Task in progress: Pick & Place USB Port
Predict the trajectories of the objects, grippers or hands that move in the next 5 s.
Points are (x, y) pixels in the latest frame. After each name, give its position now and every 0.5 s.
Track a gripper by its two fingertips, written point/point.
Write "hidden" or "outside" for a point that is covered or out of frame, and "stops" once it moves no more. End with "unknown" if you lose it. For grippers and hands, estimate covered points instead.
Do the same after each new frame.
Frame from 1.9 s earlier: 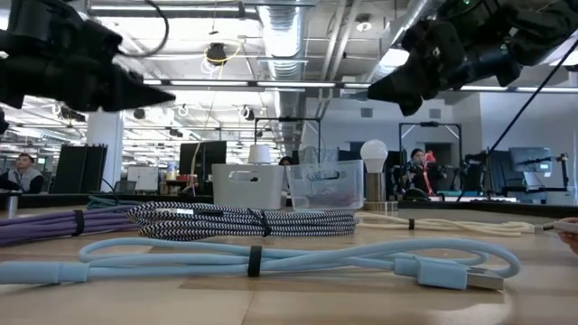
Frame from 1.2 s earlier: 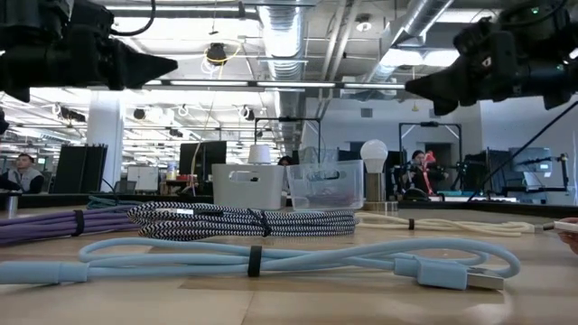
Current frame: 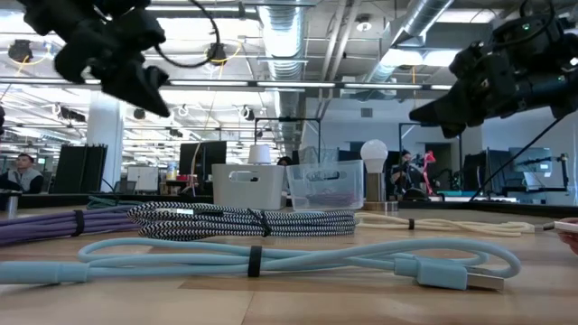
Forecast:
teal coiled cable: (116, 203) (116, 203) (116, 203) (115, 203) (114, 204) (140, 190) (184, 166) (229, 136) (273, 106) (312, 116) (324, 139)
robot's left gripper: (167, 116)/(165, 116) (138, 131)/(129, 132) (134, 160)/(115, 163) (124, 182)/(96, 187) (123, 202)/(101, 207) (113, 214)/(103, 217) (165, 192)/(164, 192) (229, 140)/(229, 140) (278, 113)/(278, 112) (318, 113)/(318, 112) (324, 139)/(324, 138)

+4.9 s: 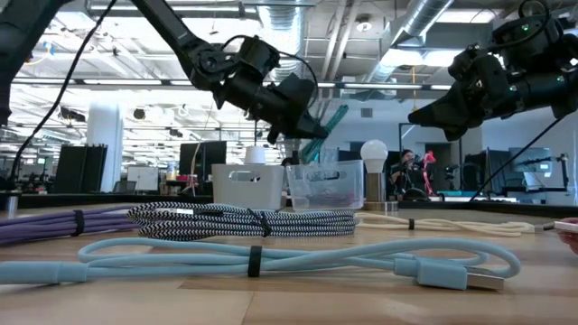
teal coiled cable: (323, 135) (325, 156) (324, 174) (323, 191) stops
robot's left gripper: (324, 135)/(325, 135) (324, 157)/(325, 157) (322, 164)/(326, 162) (324, 128)/(328, 126) (274, 81)/(273, 78) (279, 109)/(273, 111) (264, 181)/(256, 185) (264, 188)/(255, 188) (252, 212)/(245, 213) (253, 217)/(251, 218) (263, 192)/(263, 192)

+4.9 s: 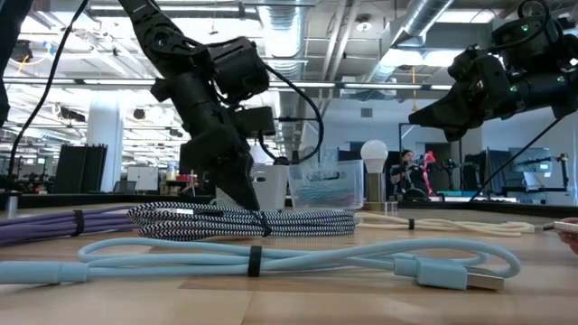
robot's left gripper: (257, 210)/(256, 210) (272, 110)/(272, 110) (254, 128)/(254, 128) (249, 176)/(249, 176) (248, 176)/(252, 175) (255, 150)/(259, 150) (284, 82)/(283, 78) (255, 83)/(253, 80) (221, 78)/(219, 75) (214, 77)/(213, 74) (215, 77)/(213, 73)
robot's right gripper: (407, 119)/(407, 119) (407, 118)/(407, 119) (407, 119)/(407, 119) (407, 119)/(407, 119) (408, 120)/(408, 120) (408, 121)/(408, 121) (408, 121)/(408, 121) (423, 148)/(423, 148) (414, 134)/(414, 134) (404, 102)/(404, 102) (456, 143)/(447, 159)

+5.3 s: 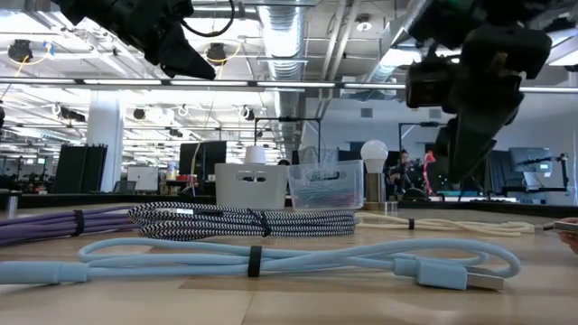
cream coiled cable: (443, 225) (443, 225) (435, 218) (393, 180) (330, 121) (297, 83) (292, 74) (291, 72) (279, 76) (265, 84) (265, 78)
robot's left gripper: (215, 77)/(213, 74) (214, 79)/(212, 75) (211, 83)/(209, 80) (211, 83)/(209, 80) (211, 83)/(209, 79) (226, 60)/(224, 56) (255, 67)/(251, 59) (263, 55)/(258, 44) (265, 47)/(261, 36) (266, 52)/(262, 41) (265, 54)/(262, 43)
robot's right gripper: (463, 166)/(454, 181) (451, 228)/(447, 230) (439, 234)/(438, 233) (403, 183)/(403, 183) (329, 129)/(329, 129) (299, 91)/(299, 91) (294, 81)/(294, 81) (293, 81)/(293, 81) (289, 73)/(289, 73) (251, 88)/(251, 88) (260, 86)/(260, 86)

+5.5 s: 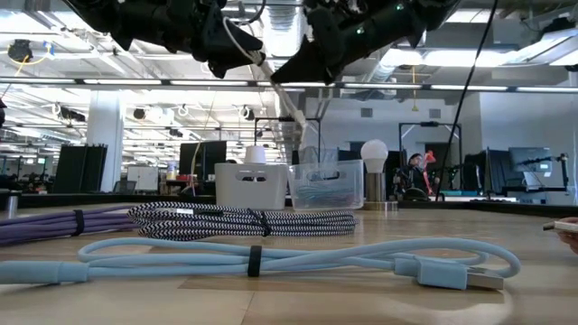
cream coiled cable: (266, 72) (267, 72) (266, 79) (254, 99) (240, 122) (238, 137) (249, 135) (246, 157) (246, 168) (246, 182) (246, 182)
robot's left gripper: (264, 57)/(261, 46) (262, 53)/(262, 52) (261, 62)/(261, 62) (254, 84)/(254, 84) (234, 105)/(234, 105) (239, 137)/(239, 137) (252, 122)/(252, 122) (251, 154)/(252, 153) (239, 160)/(244, 156) (226, 164)/(234, 164) (224, 159)/(232, 160)
robot's right gripper: (272, 80)/(272, 80) (276, 82)/(276, 82) (289, 91)/(289, 92) (344, 70)/(343, 73) (369, 103)/(368, 106) (366, 109)/(366, 110) stops

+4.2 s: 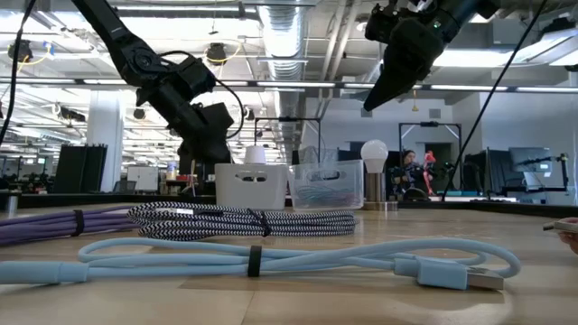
robot's left gripper: (227, 170)/(234, 167) (222, 164)/(230, 165) (231, 150)/(239, 151) (248, 137)/(255, 137) (241, 85)/(243, 82) (189, 107)/(187, 98) (185, 95)/(180, 79) (170, 167)/(172, 156) (128, 196)/(134, 185) (147, 216)/(155, 207) (130, 200)/(132, 181)
robot's right gripper: (365, 108)/(365, 109) (365, 107)/(364, 109) (365, 110)/(365, 112) (365, 112)/(365, 113) (371, 117)/(371, 118) (397, 108)/(397, 108) (412, 106)/(413, 104) (413, 97)/(415, 96) stops

